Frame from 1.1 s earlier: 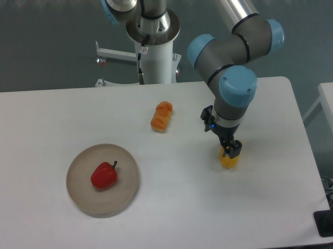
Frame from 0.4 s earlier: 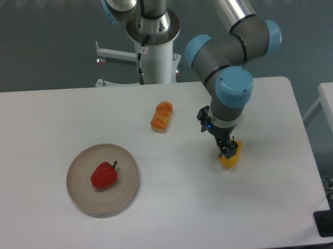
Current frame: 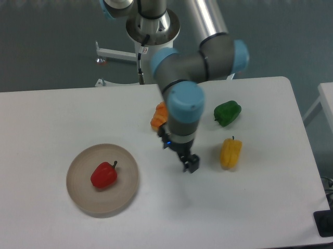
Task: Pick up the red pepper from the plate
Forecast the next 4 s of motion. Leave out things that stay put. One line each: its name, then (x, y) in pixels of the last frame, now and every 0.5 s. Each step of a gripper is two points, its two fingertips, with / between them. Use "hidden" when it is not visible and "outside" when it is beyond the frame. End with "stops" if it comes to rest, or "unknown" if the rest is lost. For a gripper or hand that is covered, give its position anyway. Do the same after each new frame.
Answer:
red bell pepper: (104, 175) (104, 175) (104, 175) (102, 176) (139, 171) (177, 164) (210, 151) (219, 145) (225, 140)
gripper: (190, 166)/(171, 145) (146, 185)/(128, 165) (115, 182)/(98, 162) (110, 181)/(99, 168) (119, 178)/(115, 174) (180, 168)/(176, 165) (216, 153)/(212, 150) (228, 144)/(225, 141) (230, 142)/(228, 139)

